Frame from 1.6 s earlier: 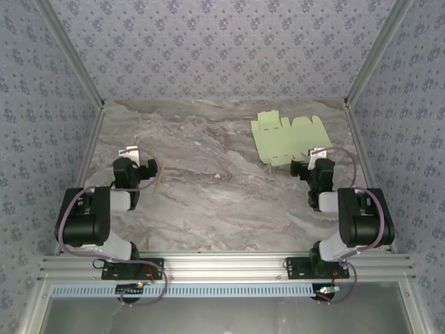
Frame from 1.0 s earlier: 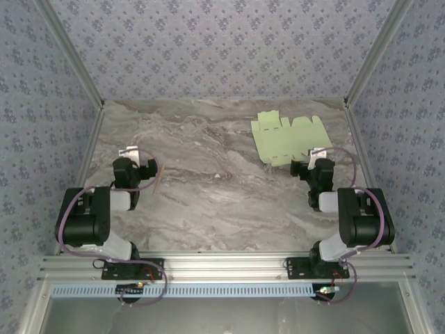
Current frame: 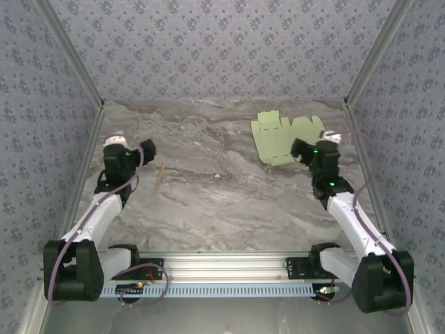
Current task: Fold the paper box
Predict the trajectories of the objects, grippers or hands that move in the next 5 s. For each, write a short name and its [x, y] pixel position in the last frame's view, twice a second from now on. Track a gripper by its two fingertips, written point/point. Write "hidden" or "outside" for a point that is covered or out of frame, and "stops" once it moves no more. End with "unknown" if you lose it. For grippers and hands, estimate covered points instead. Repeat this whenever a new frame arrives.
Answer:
light green flat paper box blank: [288, 139] [288, 138] [287, 136] [278, 134] [271, 132] [271, 134] [270, 134] [265, 132] [260, 130] [244, 125] [221, 128]
robot's left gripper: [126, 150]/[148, 141] [186, 154]/[207, 155] [185, 156]/[206, 157] [196, 152]/[213, 149] [218, 143]/[231, 133] [225, 148]/[236, 135] [234, 149]/[239, 140] [238, 142]/[240, 138] [239, 138]/[239, 138] [212, 116]/[212, 116] [200, 115]/[200, 115]
robot's right gripper: [301, 141]/[325, 150] [291, 154]/[309, 167] [289, 156]/[292, 160] [286, 153]/[287, 153] [277, 146]/[277, 146] [276, 149]/[276, 149] [276, 150]/[276, 150] [275, 151]/[275, 151] [275, 152]/[276, 152] [273, 144]/[283, 149] [251, 116]/[267, 105]

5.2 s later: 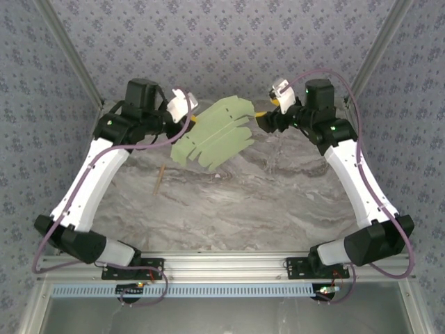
light green flat paper box blank: [215, 134] [218, 148] [220, 153] [221, 157] [222, 157] [222, 158] [224, 154] [227, 154] stops
robot's left gripper: [195, 121]/[195, 121] [199, 130]/[199, 130] [208, 136]/[208, 136] [211, 136]/[211, 136] [211, 137]/[211, 137] [203, 131]/[205, 139] [206, 137]/[206, 137] [208, 138]/[208, 139] stops
robot's right gripper: [256, 115]/[270, 102] [245, 133]/[254, 113] [238, 136]/[243, 115] [234, 140]/[235, 130] [234, 135]/[234, 135] [239, 136]/[239, 136] [242, 135]/[242, 134] [237, 139]/[238, 129] [237, 137]/[238, 134] [237, 138]/[238, 133] [237, 137]/[237, 136]

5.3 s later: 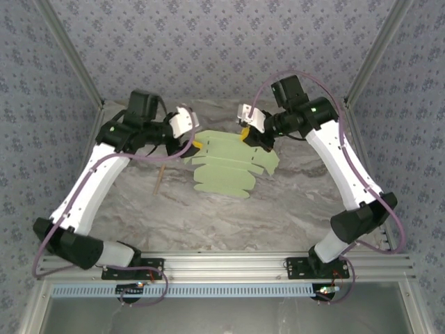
light green flat paper box blank: [229, 160] [232, 160] [232, 160] [232, 160] [228, 163] [225, 161] [225, 159] [231, 162] [238, 180] [241, 180] [243, 180]
robot's left gripper: [196, 128]/[202, 145] [194, 144]/[201, 160] [204, 149]/[205, 153] [204, 151]/[204, 151] [202, 148]/[202, 148] [201, 146]/[201, 146] [202, 145]/[202, 145] [200, 140]/[203, 142] [185, 143]/[194, 145] [224, 175]/[231, 177] [240, 177]/[244, 179]
robot's right gripper: [241, 140]/[241, 139] [250, 140]/[250, 140] [252, 137]/[252, 137] [252, 135]/[252, 135] [247, 130]/[247, 129] [244, 128]/[244, 127] [245, 128]/[245, 127] [254, 140]/[254, 139] [258, 154]/[258, 153] [263, 159]/[263, 159] [264, 159]/[265, 159]

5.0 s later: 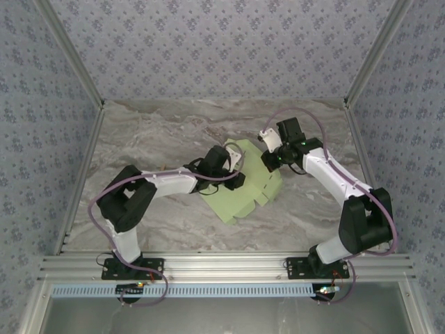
robot's left gripper: [240, 177]/[244, 179] [244, 183]/[246, 184] [247, 181]/[249, 181] [247, 179]/[248, 180] [246, 178]/[248, 179] [245, 177]/[249, 179] [238, 177]/[244, 179] [217, 174]/[224, 175] [208, 171]/[215, 172] [209, 175]/[215, 176] [200, 172]/[206, 172]
robot's right gripper: [264, 159]/[265, 159] [264, 159]/[264, 159] [260, 160]/[261, 160] [256, 164]/[257, 163] [254, 166]/[255, 166] [259, 162]/[260, 162] [262, 158]/[263, 158] [258, 160]/[259, 159] [254, 152]/[254, 152] [251, 160]/[251, 160] [249, 164]/[249, 164]

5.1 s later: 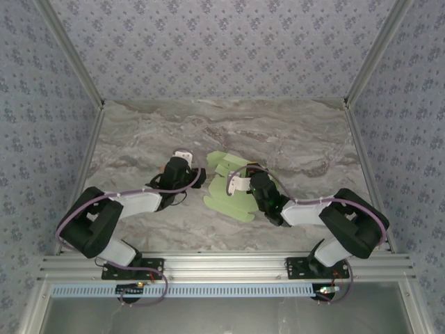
light green flat paper box blank: [237, 186] [241, 180] [238, 179] [236, 180] [234, 178] [233, 178] [231, 177] [230, 177] [231, 175] [234, 174] [236, 167]
robot's left gripper: [197, 171]/[204, 171] [189, 164]/[196, 164] [191, 157]/[200, 158] [206, 144]/[215, 148] [211, 146]/[219, 149] [221, 148]/[228, 151] [218, 143]/[227, 147] [221, 142]/[228, 146] [223, 142]/[230, 145] [210, 150]/[218, 154] [205, 165]/[213, 170]
robot's right gripper: [249, 164]/[249, 164] [253, 158]/[253, 158] [252, 153]/[252, 152] [250, 155]/[250, 155] [249, 154]/[249, 153] [248, 154]/[248, 153] [247, 153]/[248, 153] [247, 153]/[247, 153] [246, 153]/[247, 153] [251, 150]/[252, 150] [256, 145]/[257, 145]

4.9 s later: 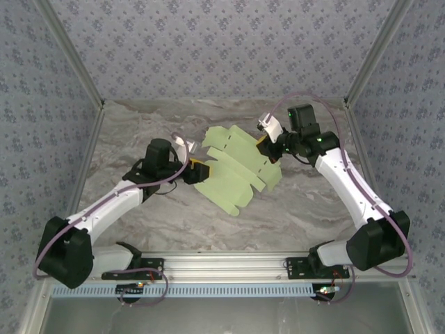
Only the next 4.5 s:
robot's left gripper: [204, 165]/[212, 169] [206, 156]/[215, 161] [206, 152]/[217, 156] [217, 158]/[223, 162] [220, 161]/[226, 165] [227, 164]/[234, 169] [212, 155]/[220, 161] [211, 149]/[220, 155] [217, 154]/[225, 159] [221, 157]/[229, 162]

